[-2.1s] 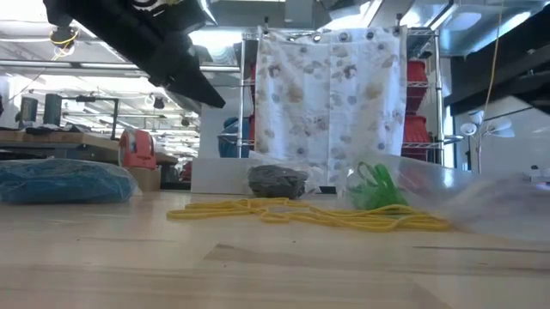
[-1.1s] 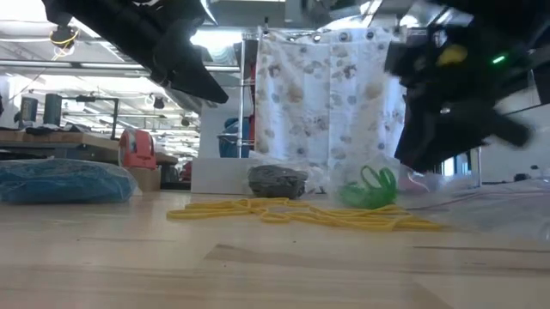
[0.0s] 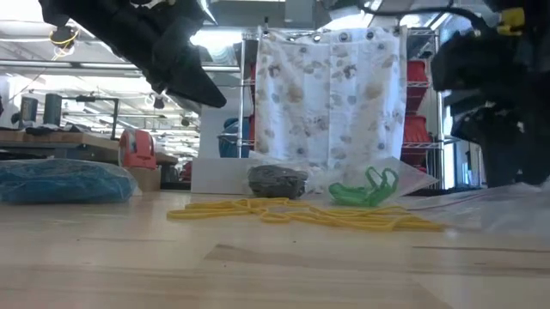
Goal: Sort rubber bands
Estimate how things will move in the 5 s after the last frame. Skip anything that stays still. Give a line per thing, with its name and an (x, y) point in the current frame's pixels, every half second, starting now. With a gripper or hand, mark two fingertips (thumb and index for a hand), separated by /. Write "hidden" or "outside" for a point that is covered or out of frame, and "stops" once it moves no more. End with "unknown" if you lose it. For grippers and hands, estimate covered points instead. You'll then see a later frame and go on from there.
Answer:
clear zip bag: (488, 209) (487, 211) (486, 211) (418, 177) (292, 112) (274, 108) (271, 111) (273, 110) (282, 110) (299, 119) (270, 121)
robot's left gripper: (222, 104)/(224, 103) (222, 104)/(224, 103) (222, 105)/(225, 102) (239, 78)/(242, 71) (272, 24)/(274, 15) (281, 58)/(288, 40) (271, 85)/(279, 71) (285, 52)/(290, 31) (274, 83)/(281, 68) (278, 86)/(280, 70) (268, 100)/(268, 100)
robot's right gripper: (529, 183)/(496, 192) (532, 186)/(497, 195) (535, 220)/(521, 222) (420, 136)/(419, 136) (316, 90)/(316, 90) (292, 77)/(292, 77) (292, 80)/(292, 80) (292, 80)/(292, 80) (292, 80)/(292, 80) (288, 75)/(288, 75) (283, 68)/(283, 68)

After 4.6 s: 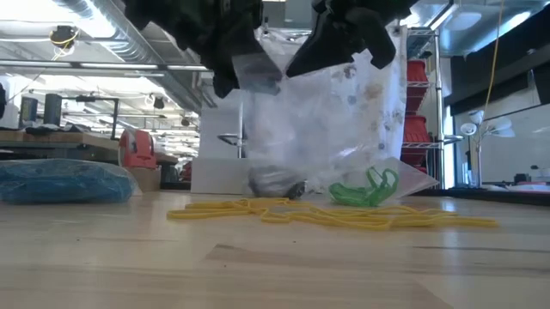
clear zip bag: (302, 122) (262, 120) (231, 136) (226, 149) (244, 147) (241, 146) (238, 145) (236, 144) (236, 143) (238, 141) (239, 138)
yellow rubber band: (397, 212) (397, 212) (397, 212) (397, 212) (397, 212) (397, 212) (397, 212) (393, 208) (385, 200) (337, 136) (284, 45)
robot's left gripper: (278, 90)/(280, 78) (262, 95)/(262, 95) (243, 84)/(243, 84) (220, 113)/(220, 113) (239, 97)/(239, 97) (242, 94)/(242, 94) (238, 99)/(238, 99) (237, 99)/(237, 99) (238, 98)/(238, 98) (238, 97)/(238, 97) (242, 93)/(242, 93)
robot's right gripper: (286, 72)/(286, 72) (283, 67)/(283, 67) (257, 120)/(257, 120) (278, 131)/(279, 133) (300, 128)/(299, 127) (260, 82)/(263, 85) (330, 134)/(327, 137) (373, 207)/(366, 204) (373, 215)/(373, 214) (334, 100)/(334, 100) outside

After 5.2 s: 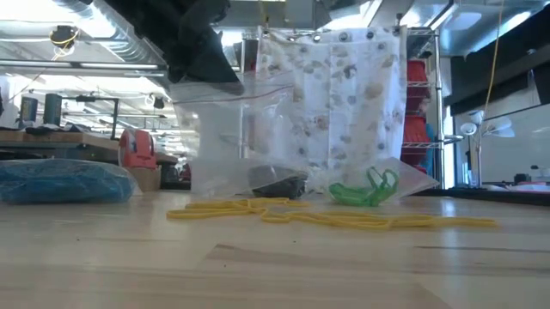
clear zip bag: (240, 137) (239, 137) (239, 137) (240, 137) (242, 137) (242, 137) (230, 144) (217, 147) stops
yellow rubber band: (263, 9) (249, 36) (242, 54) (248, 53) (255, 65) (256, 100) (225, 174) (213, 180) stops
hand on the left: outside outside outside outside outside outside outside (474, 140)/(479, 142) (493, 152)/(500, 155) (494, 157)/(502, 160) (495, 157)/(503, 159)
hand on the right: outside outside outside outside outside (465, 179)/(469, 182) (474, 180)/(480, 183) (495, 186)/(502, 188) (503, 189)/(512, 190) stops
robot's left gripper: (242, 92)/(243, 92) (244, 92)/(244, 92) (244, 93)/(244, 93) (244, 95)/(244, 95) (246, 96)/(246, 96) (246, 95)/(246, 95) (238, 103)/(238, 103) (226, 109)/(226, 109) stops
robot's right gripper: outside outside (257, 16)/(257, 16) outside (256, 30)/(256, 30) (258, 59)/(258, 59) (295, 46)/(295, 52) (294, 143)/(302, 147) (281, 177)/(290, 179) (282, 201)/(292, 200) (283, 200)/(294, 200)

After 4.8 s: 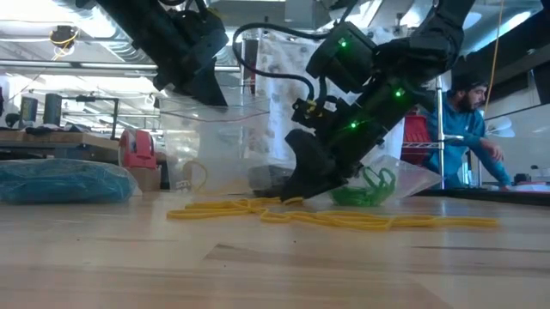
clear zip bag: (217, 146) (217, 146) (217, 146) (217, 146) (217, 146) (220, 145) (235, 139) (250, 133) stops
yellow rubber band: (213, 179) (213, 179) (213, 179) (213, 179) (213, 179) (216, 179) (232, 176) (251, 172) stops
yellow rubber band: (273, 202) (272, 203) (286, 202) (289, 201) (294, 164) (292, 84) (278, 56) (269, 62) (257, 63) (258, 69) (261, 64)
hand on the left: (495, 157)/(503, 160) (495, 157)/(504, 159) (495, 157)/(504, 159) (495, 157)/(504, 159) (495, 157)/(504, 159) (495, 157)/(504, 158) (498, 146)/(510, 150) (500, 141)/(513, 145) (496, 157)/(506, 158) stops
robot's left gripper: (226, 109)/(226, 109) (226, 109)/(226, 109) (226, 109)/(226, 109) (226, 109)/(226, 109) (225, 108)/(225, 108) (229, 107)/(229, 107) (243, 97)/(243, 97) (251, 90)/(251, 90) (252, 97)/(252, 97) stops
robot's right gripper: (284, 201)/(295, 200) (277, 204)/(289, 204) (294, 202)/(302, 200) (296, 220)/(298, 219) (307, 181)/(307, 181) (295, 58)/(295, 58) (278, 35)/(278, 35) (271, 57)/(271, 57) (258, 32)/(258, 32) (260, 58)/(260, 58) (260, 48)/(260, 48)

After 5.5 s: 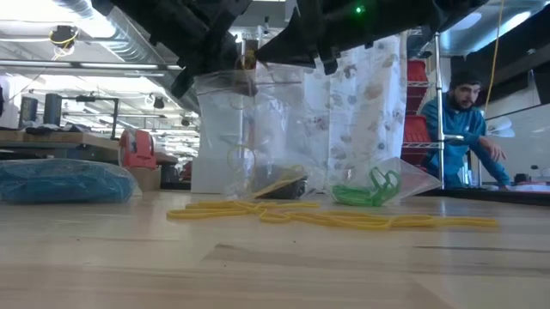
clear zip bag: (256, 132) (241, 134) (222, 129) (221, 128) (221, 128) (221, 128) (223, 130) (230, 136) (239, 131) (244, 128) (245, 125)
yellow rubber band: (260, 173) (247, 174) (222, 162) (220, 162) (219, 162) (221, 163) (222, 165) (227, 173) (239, 169) (242, 165) (244, 161)
yellow rubber band: (251, 76) (249, 159) (223, 164) (222, 163) (222, 163) (223, 163) (223, 163) (230, 171) (238, 165) (242, 159) (243, 156)
yellow rubber band: (290, 214) (290, 214) (290, 214) (290, 214) (290, 213) (290, 193) (287, 109) (263, 28) (269, 38) (255, 42) (257, 75)
yellow rubber band: (277, 207) (277, 207) (277, 207) (277, 207) (281, 207) (297, 208) (301, 208) stops
hand on the left: (495, 158)/(505, 159) (495, 157)/(505, 158) (494, 155)/(505, 155) (491, 154)/(503, 155) (489, 147)/(502, 149) (492, 121)/(504, 125) (489, 121)/(498, 125) (471, 136)/(479, 142) outside outside outside
hand on the right: (504, 189)/(513, 190) (504, 189)/(513, 190) (504, 189)/(513, 190) (503, 189)/(512, 190) (502, 189)/(510, 190) (501, 189)/(509, 190) (500, 189)/(508, 190) (495, 189)/(505, 190) (489, 189)/(502, 190) outside outside
robot's left gripper: (255, 93)/(255, 93) (241, 93)/(241, 93) (226, 84)/(226, 84) (225, 85)/(225, 85) (225, 85)/(225, 85) (225, 85)/(225, 85) (226, 84)/(226, 84) (233, 96)/(233, 96) (242, 85)/(242, 85) (244, 84)/(244, 84) (251, 76)/(251, 76)
robot's right gripper: (256, 58)/(257, 59) (272, 25)/(277, 35) (287, 170)/(286, 167) (286, 206)/(281, 202) (295, 237)/(294, 236) (317, 180)/(317, 180) (306, 81)/(306, 81) outside outside outside (272, 16)/(272, 16)

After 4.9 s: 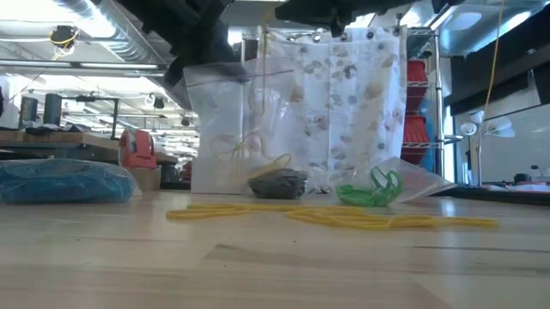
clear zip bag: (247, 125) (238, 124) (231, 123) (227, 123) (224, 124) (224, 123) (233, 126) (244, 125) (245, 127) (244, 130) (243, 131)
yellow rubber band: (246, 161) (237, 161) (231, 161) (229, 161) (226, 161) (227, 162) (234, 168) (245, 168) (246, 169) (244, 171) (243, 173)
yellow rubber band: (245, 155) (237, 157) (231, 158) (230, 158) (228, 159) (229, 159) (238, 164) (249, 163) (249, 165) (247, 167) (246, 169)
yellow rubber band: (261, 64) (241, 118) (228, 150) (225, 150) (222, 149) (222, 149) (231, 156) (240, 154) (241, 156) (239, 159) (238, 161)
yellow rubber band: (302, 208) (302, 208) (302, 208) (302, 208) (302, 208) (319, 155) (280, 42) (264, 49) (259, 63) (254, 71) (251, 76)
robot's left gripper: (247, 81)/(247, 81) (246, 82)/(246, 82) (228, 83)/(228, 83) (228, 82)/(229, 82) (228, 83)/(228, 83) (228, 82)/(228, 82) (238, 87)/(238, 87) (247, 80)/(247, 80) (249, 82)/(250, 82) (249, 84)/(249, 84) (241, 93)/(241, 93)
robot's right gripper: (275, 15)/(275, 15) (267, 22)/(269, 27) (322, 102)/(319, 110) (327, 215)/(317, 212) (335, 231)/(335, 231) (345, 138)/(345, 138) (274, 5)/(274, 5) (259, 33)/(259, 33) (243, 9)/(243, 9) (240, 55)/(240, 55) (260, 43)/(262, 46)

